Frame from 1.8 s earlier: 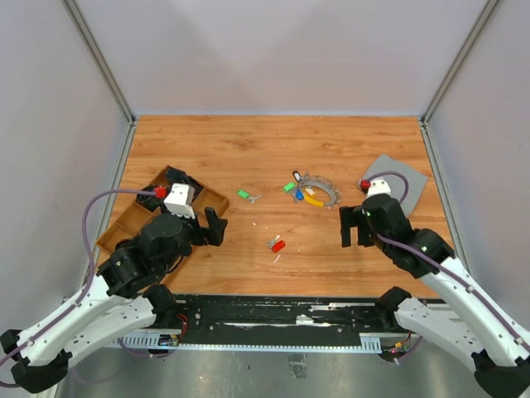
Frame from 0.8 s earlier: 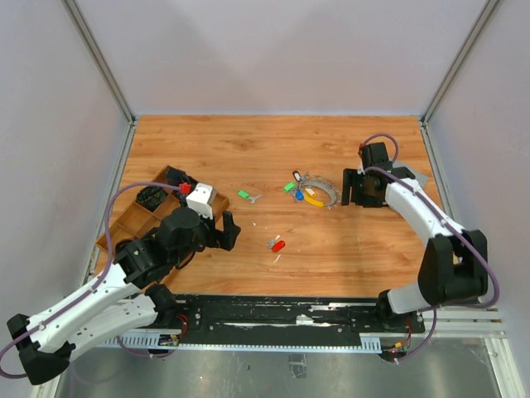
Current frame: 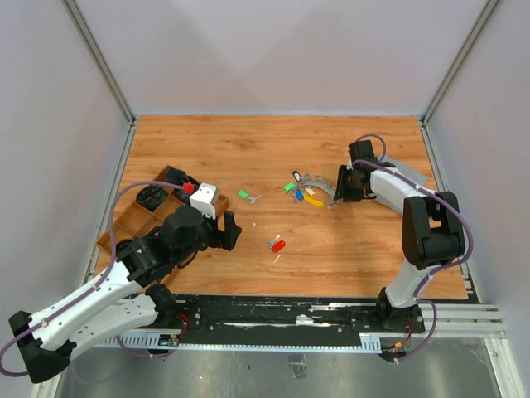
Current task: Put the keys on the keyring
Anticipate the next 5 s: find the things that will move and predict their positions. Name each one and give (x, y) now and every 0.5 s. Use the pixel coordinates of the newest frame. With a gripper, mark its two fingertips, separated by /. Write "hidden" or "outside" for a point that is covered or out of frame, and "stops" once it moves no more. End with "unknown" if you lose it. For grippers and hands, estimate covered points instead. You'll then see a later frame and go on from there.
large metal keyring with yellow sleeve: (315, 190) (315, 190) (315, 190) (322, 195) (331, 199) (323, 210) (307, 229) (302, 229) (311, 228) stops
robot's left gripper: (215, 220)/(240, 228) (216, 220)/(240, 228) (216, 220)/(240, 228) (219, 218)/(245, 229) (230, 210)/(254, 223) (244, 201)/(263, 217) (262, 207)/(270, 222) (268, 215)/(271, 225) (281, 213)/(283, 220) (290, 213)/(291, 219) (291, 212)/(293, 218)
robot's right gripper: (336, 199)/(343, 200) (334, 203)/(340, 205) (337, 204)/(337, 205) (345, 192)/(346, 192) (352, 188)/(353, 187) (351, 190)/(351, 190) (318, 211)/(318, 210) (307, 207)/(307, 207) (304, 204)/(304, 203) (301, 208)/(301, 207) (300, 209)/(300, 208)

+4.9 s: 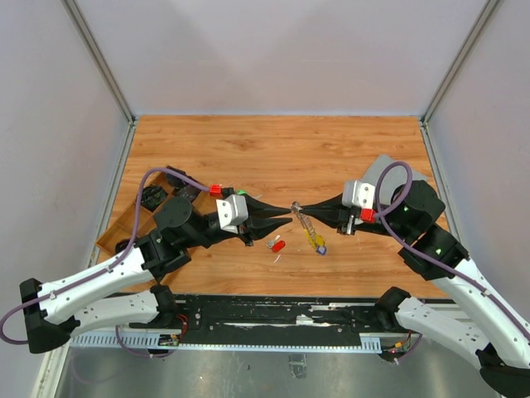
large metal keyring with yellow sleeve: (309, 230) (305, 231) (290, 232) (289, 229) (290, 229) (287, 233) (303, 232) (290, 237) (295, 237) (300, 235) (294, 239)
robot's left gripper: (291, 212)/(292, 218) (293, 212)/(294, 219) (293, 210)/(294, 217) (294, 210)/(296, 218) (296, 212)/(298, 218) (299, 213)/(299, 213) (298, 212)/(298, 212) (297, 216)/(297, 216) (298, 220)/(298, 220) (298, 216)/(298, 216) (295, 220)/(295, 220)
robot's right gripper: (300, 209)/(300, 208) (299, 211)/(299, 210) (299, 212)/(299, 212) (299, 213)/(299, 212) (298, 213)/(298, 212) (299, 213)/(300, 212) (309, 225)/(311, 210) (305, 224)/(307, 212) (303, 223)/(304, 214) (305, 229)/(306, 218) (304, 228)/(305, 215)

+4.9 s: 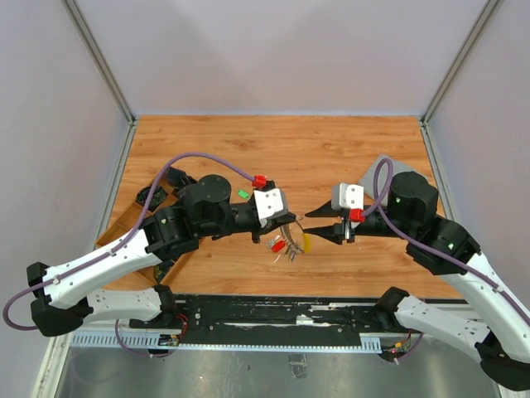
robot's left gripper: (296, 219)/(296, 219) (295, 222)/(295, 222) (297, 225)/(297, 225) (297, 225)/(297, 225) (289, 212)/(291, 221) (281, 208)/(284, 222) (277, 212)/(279, 223) (287, 211)/(289, 221) (291, 209)/(293, 218) (293, 211)/(294, 218) (292, 214)/(294, 220)
robot's right gripper: (304, 229)/(304, 216) (300, 227)/(301, 215) (299, 225)/(299, 219) (298, 224)/(298, 223) (300, 223)/(300, 222) (296, 212)/(296, 211) (300, 204)/(301, 203) (298, 205)/(298, 204) (297, 211)/(297, 210) stops

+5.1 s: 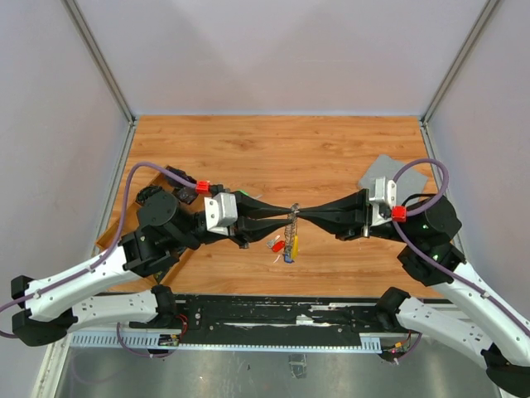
large metal keyring with yellow sleeve: (291, 234) (298, 228) (296, 229) (292, 232) (291, 235) (290, 237) (290, 235) (284, 233) (259, 228) (238, 221) (232, 225)
robot's left gripper: (291, 213)/(293, 221) (280, 211)/(282, 220) (284, 206)/(286, 217) (287, 202)/(289, 215) (291, 206)/(292, 215) (293, 213)/(293, 213) (293, 214)/(293, 214) (286, 212)/(286, 212) (254, 206)/(254, 206) (230, 198)/(230, 198) (222, 205)/(222, 205)
robot's right gripper: (298, 211)/(298, 210) (303, 203)/(303, 202) (301, 201)/(301, 200) (300, 207)/(300, 206) (296, 210)/(296, 209) (294, 211)/(294, 210) (303, 221)/(304, 205) (315, 208)/(324, 189) (314, 212)/(327, 204) (293, 238)/(301, 229) (280, 256)/(283, 244)

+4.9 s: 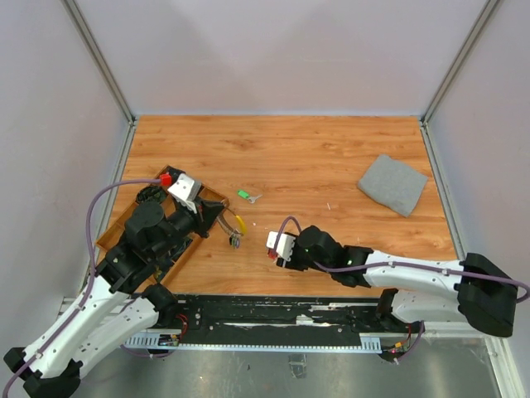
large metal keyring with yellow sleeve: (233, 226) (227, 221) (228, 224) (228, 224) (228, 223) (228, 223) (229, 225) (242, 225) (259, 228) (281, 238) (273, 217)
key with red tag: hidden (277, 245) hidden (277, 245) (277, 245) hidden hidden (288, 235) (301, 229) (313, 240) (310, 237)
robot's left gripper: (223, 204)/(223, 204) (219, 204)/(219, 204) (218, 204)/(218, 204) (219, 204)/(219, 204) (219, 205)/(219, 205) (219, 205)/(219, 205) (221, 205)/(221, 205) (235, 206)/(235, 206) (256, 210)/(256, 210) (272, 212)/(272, 212) (274, 204)/(274, 204)
robot's right gripper: (283, 256)/(286, 244) (272, 260)/(273, 248) (267, 256)/(267, 245) (269, 252)/(269, 245) (269, 250)/(269, 246) (268, 248)/(269, 248) (274, 229)/(274, 228) (283, 228)/(283, 227) (306, 223)/(307, 222) (315, 234)/(315, 233) (310, 233)/(310, 232)

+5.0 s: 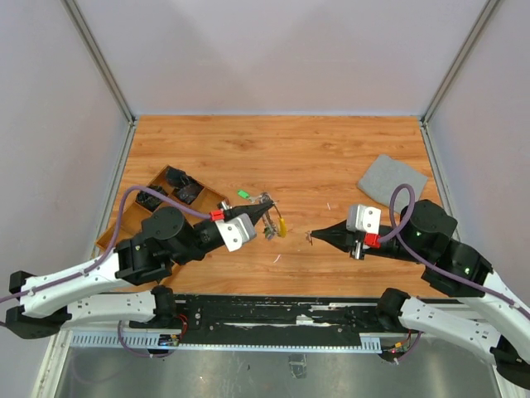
large metal keyring with yellow sleeve: (272, 217) (286, 233) (287, 230) (284, 229) (288, 236) (286, 229) (286, 227) (292, 238) (285, 235) (281, 250) (285, 260)
key with red tag: (310, 237) (305, 232) (299, 229) (292, 223) (293, 220) (292, 217) (295, 218) (295, 222) (291, 226) (289, 243) (291, 248)
robot's left gripper: (274, 204)/(274, 204) (284, 215)/(284, 215) (286, 213)/(286, 213) (288, 215)/(288, 215) (288, 214)/(288, 214) (287, 213)/(287, 213) (288, 213)/(288, 213) (291, 216)/(291, 216) (287, 218)/(287, 218) (283, 236)/(283, 236) (286, 240)/(286, 240)
robot's right gripper: (310, 233)/(310, 232) (306, 226)/(307, 225) (299, 224)/(299, 223) (294, 219)/(295, 218) (295, 214)/(295, 213) (295, 211)/(295, 210) (298, 209)/(298, 208) (297, 212)/(298, 210) (309, 222)/(312, 211) (307, 235)/(310, 215) (295, 242)/(295, 221)

